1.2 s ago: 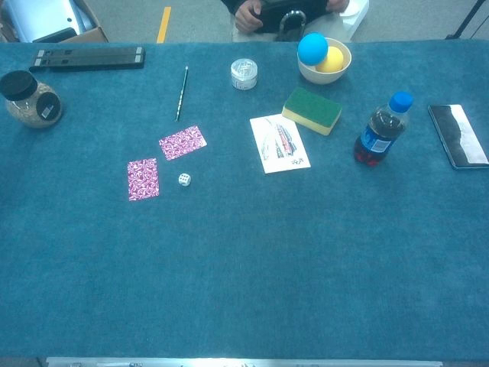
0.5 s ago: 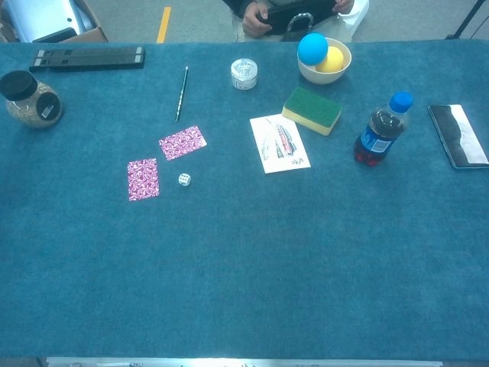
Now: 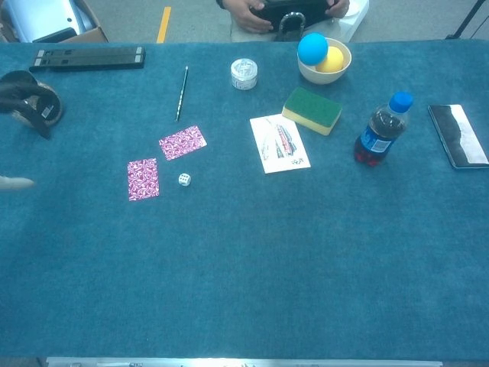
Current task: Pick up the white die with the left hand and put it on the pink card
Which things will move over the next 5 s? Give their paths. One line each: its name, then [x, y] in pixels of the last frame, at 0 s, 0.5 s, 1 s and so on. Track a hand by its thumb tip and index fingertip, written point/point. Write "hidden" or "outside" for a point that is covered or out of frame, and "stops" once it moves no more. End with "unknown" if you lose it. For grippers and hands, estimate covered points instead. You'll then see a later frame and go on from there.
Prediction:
white die: [184, 180] [184, 180] [184, 180] [184, 180] [185, 179] [186, 177] [187, 175] [188, 172] [188, 172] [180, 170] [172, 169]
white and black robot hand: [34, 183]/[48, 138] [105, 196]/[115, 169] [148, 195]/[156, 179] [170, 193]/[172, 183] [183, 193]/[183, 184] [186, 189]/[185, 180] [194, 185]/[192, 177] [193, 180]/[191, 170] [204, 184]/[199, 175] [194, 180]/[188, 172] [186, 177]/[181, 168]
human hand on the left: [263, 7]/[271, 24] [265, 9]/[275, 25] [269, 18]/[278, 27] [270, 20]/[279, 25] [275, 20]/[284, 25] [288, 24]/[293, 28] [310, 28]/[307, 34] [308, 27]/[306, 33] [279, 22]/[288, 27] [252, 13]/[264, 21] [235, 10]/[248, 19]
human hand on the right: [331, 3]/[326, 12] [317, 3]/[306, 24] [307, 6]/[292, 26] [299, 13]/[286, 25] [301, 13]/[291, 25] [313, 14]/[303, 22] [333, 11]/[320, 21] [331, 8]/[318, 21] [308, 7]/[294, 23] [281, 15]/[270, 24] [263, 20]/[254, 24]

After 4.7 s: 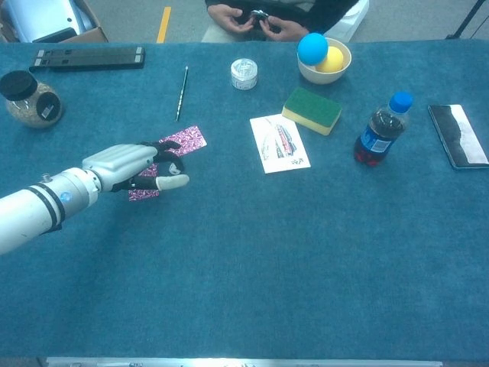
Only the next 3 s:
white die: [175, 169] [170, 168] [169, 169] [165, 169] [158, 169] stops
white and black robot hand: [188, 179]/[183, 171] [184, 176]/[180, 167] [185, 179]/[180, 169] [178, 179]/[173, 169] [167, 174]/[162, 163] [153, 174]/[153, 142] [90, 161]/[93, 102]
human hand on the left: [241, 12]/[253, 20] [231, 9]/[245, 18] [248, 14]/[263, 23] outside outside outside outside
human hand on the right: [270, 19]/[261, 23] [258, 21]/[250, 25] [287, 20]/[276, 26] [309, 13]/[297, 24] [315, 7]/[302, 21] stops

